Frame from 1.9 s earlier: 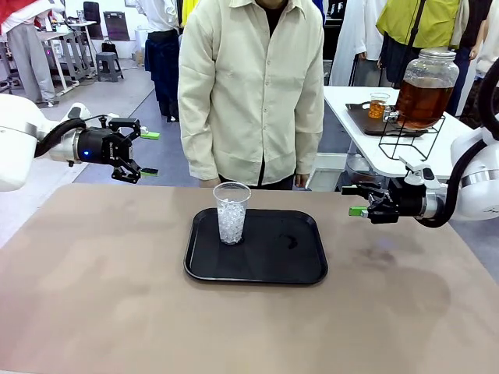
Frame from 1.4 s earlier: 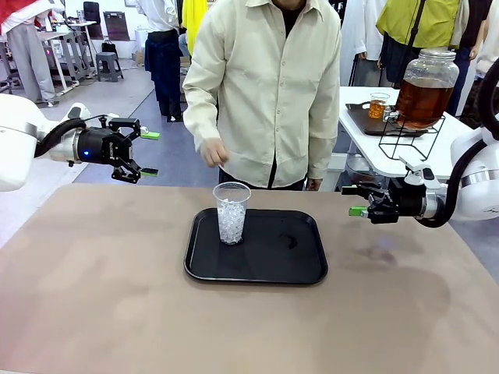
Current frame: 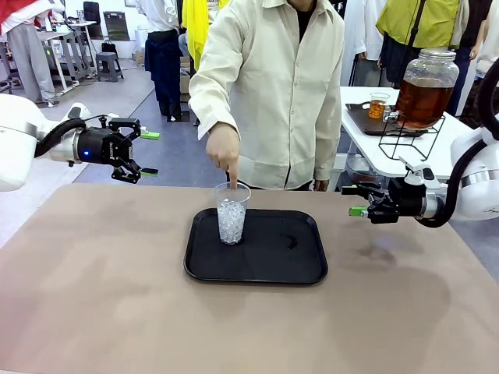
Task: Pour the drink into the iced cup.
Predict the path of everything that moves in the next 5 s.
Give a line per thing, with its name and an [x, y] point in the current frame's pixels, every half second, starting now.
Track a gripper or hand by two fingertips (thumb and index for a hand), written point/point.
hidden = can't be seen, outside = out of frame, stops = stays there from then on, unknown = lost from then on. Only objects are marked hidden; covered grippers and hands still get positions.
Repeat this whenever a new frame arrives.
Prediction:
hand on the left: [233, 168]/[234, 190] [229, 166]/[232, 189] [225, 164]/[230, 187] [224, 160]/[228, 182] [224, 159]/[228, 180] [225, 160]/[228, 180] [223, 160]/[228, 180] [222, 160]/[227, 181] [221, 160]/[226, 181] [220, 163]/[225, 185] [219, 165]/[225, 187]
robot's left gripper: [159, 139]/[158, 172] [159, 139]/[159, 171] [157, 146]/[159, 165] [157, 148]/[159, 167] [158, 158]/[163, 158] [165, 175]/[169, 161] [165, 176]/[169, 162] [169, 182]/[173, 166] [186, 201]/[190, 183] [197, 212]/[202, 194] [200, 214]/[206, 196]

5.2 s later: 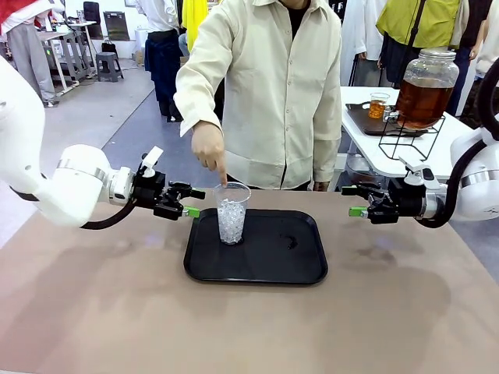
clear plastic cup with ice: [232, 213] [232, 213] [232, 213] [232, 213] [232, 213] [232, 213] [232, 213] [232, 213] [232, 214] [233, 213] [237, 183]
hand on the left: [218, 165]/[225, 187] [220, 163]/[225, 180] [230, 170]/[225, 175] [227, 179]/[221, 186] [224, 188]/[217, 197] [222, 191]/[216, 201] stops
robot's left gripper: [200, 214]/[206, 196] [204, 217]/[210, 199] [211, 219]/[216, 200] [216, 222]/[221, 203] [220, 224]/[225, 205] [226, 224]/[229, 204] [232, 227]/[236, 207] [235, 227]/[239, 207] [241, 228]/[244, 212] [241, 225]/[244, 210] [246, 197]/[247, 184]

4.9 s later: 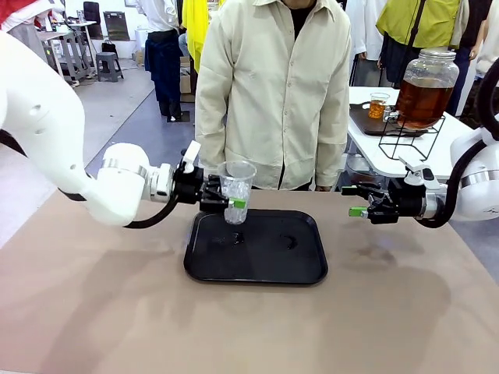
clear plastic cup with ice: [236, 192] [241, 149] [242, 142] stops
hand on the left: [223, 192]/[218, 201] [224, 192]/[218, 201] [226, 192]/[221, 201] [250, 161]/[264, 172] [258, 73]/[272, 85] [221, 121]/[267, 119] [228, 124]/[262, 122] stops
robot's left gripper: [245, 205]/[246, 191] [251, 161]/[250, 152] [252, 150]/[251, 141] [252, 151]/[251, 142] [252, 151]/[251, 142] [252, 151]/[251, 142] [252, 151]/[251, 142] [252, 151]/[251, 142] [252, 151]/[250, 142] [241, 156]/[240, 144] [209, 177]/[211, 163]

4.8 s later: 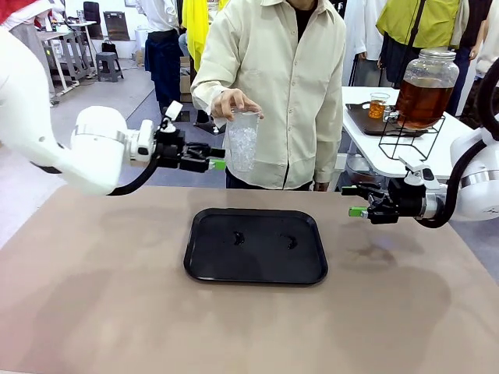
clear plastic cup with ice: [243, 139] [240, 145] [238, 149] [241, 154] [291, 145] [342, 123] [359, 124] [368, 132] [374, 134] stops
hand on the left: [232, 119]/[263, 117] [228, 126]/[260, 122] [227, 132]/[257, 127] [232, 139]/[259, 131] [290, 130]/[310, 122] [349, 115]/[362, 104] [373, 110]/[382, 100] [389, 107]/[395, 101] [391, 109]/[396, 105] [395, 109]/[399, 105] [397, 109]/[401, 104]
hand on the right: [313, 190]/[317, 196] [314, 191]/[318, 197] [314, 175]/[316, 183] [309, 129]/[311, 138] [297, 38]/[309, 32] [333, 96]/[345, 90] [353, 120]/[364, 113] [366, 127]/[377, 118] [370, 129]/[382, 120] stops
robot's left gripper: [225, 166]/[225, 154] [187, 192]/[191, 174] [169, 202]/[176, 183] stops

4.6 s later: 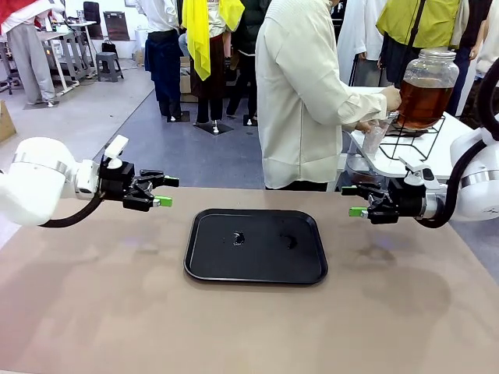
clear plastic cup with ice: [375, 135] [375, 135] [374, 135] [374, 136] [374, 136] [374, 136] [374, 135] [369, 135] [355, 128] [376, 102] [388, 114]
hand on the left: [396, 108]/[400, 104] [397, 110]/[402, 104] [398, 111]/[403, 104] [398, 111]/[404, 104] [398, 111]/[403, 104] [397, 111]/[402, 104] [395, 110]/[399, 104] [393, 108]/[398, 104] [391, 104]/[399, 111] [371, 124]/[377, 132] [364, 133]/[368, 141]
hand on the right: [370, 129]/[382, 122] [370, 129]/[382, 122] [370, 129]/[382, 122] [370, 129]/[382, 122] [370, 129]/[382, 122] [370, 129]/[382, 122] [370, 130]/[382, 122] [365, 130]/[377, 122] [352, 121]/[363, 114] [376, 98]/[382, 91] [380, 109]/[390, 102]

